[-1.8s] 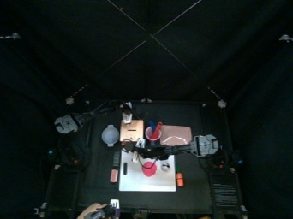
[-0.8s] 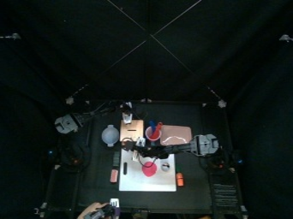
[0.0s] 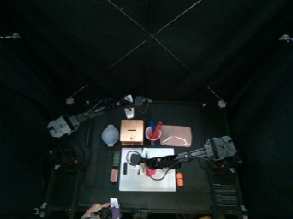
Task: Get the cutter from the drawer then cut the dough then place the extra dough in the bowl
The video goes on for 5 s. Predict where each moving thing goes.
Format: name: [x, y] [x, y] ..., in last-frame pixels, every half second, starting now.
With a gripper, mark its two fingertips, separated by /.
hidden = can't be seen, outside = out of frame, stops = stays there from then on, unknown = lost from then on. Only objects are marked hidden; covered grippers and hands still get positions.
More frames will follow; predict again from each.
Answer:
round metal cookie cutter: hidden hidden [165, 167] [165, 167] [165, 167] [165, 167] [165, 167] [164, 167] hidden [150, 167] [150, 168]
left gripper: [133, 116]/[133, 114] [140, 129]/[140, 128] [146, 142]/[146, 141] [146, 151]/[146, 150] [147, 159]/[147, 158] [145, 162]/[145, 161] [143, 161]/[143, 160] [141, 160]/[141, 159] [139, 159]/[139, 158] [136, 158]/[136, 157] [134, 157]/[134, 156]
right gripper: [139, 162]/[140, 160] [150, 162]/[151, 160] [160, 161]/[160, 159] [164, 161]/[165, 155] [164, 166]/[167, 159] [163, 168]/[165, 163] [163, 167]/[164, 165] [161, 167]/[162, 165] [153, 167]/[154, 165] [149, 167]/[150, 165] [148, 167]/[149, 165]

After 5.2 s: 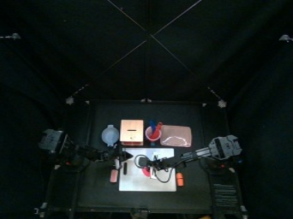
left gripper: [134, 156]/[134, 155] [133, 156]/[133, 155] [133, 156]/[133, 155] [133, 156]/[133, 155] [134, 157]/[134, 156] [138, 159]/[138, 158] [143, 161]/[143, 159] [145, 167]/[146, 156] [147, 168]/[148, 157] [147, 170]/[147, 159] [145, 170]/[146, 159]
right gripper: [148, 167]/[149, 165] [148, 167]/[148, 165] [148, 167]/[148, 165] [148, 167]/[148, 165] [147, 168]/[148, 165] [147, 170]/[147, 163] [152, 167]/[151, 161] [155, 165]/[155, 159] [152, 168]/[152, 162] [152, 169]/[153, 163] [152, 170]/[153, 164]

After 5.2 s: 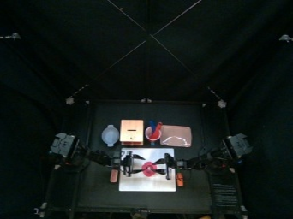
left gripper: [145, 171]/[146, 160] [143, 171]/[143, 161] [144, 173]/[146, 162] [145, 174]/[148, 163] [146, 172]/[148, 166] [146, 171]/[147, 168] stops

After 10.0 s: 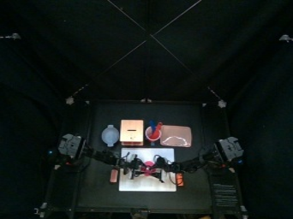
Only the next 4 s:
right gripper: [149, 174]/[152, 167] [150, 173]/[151, 166] [149, 171]/[151, 164] [148, 171]/[149, 164] [147, 170]/[148, 164] [147, 169]/[148, 164] stops

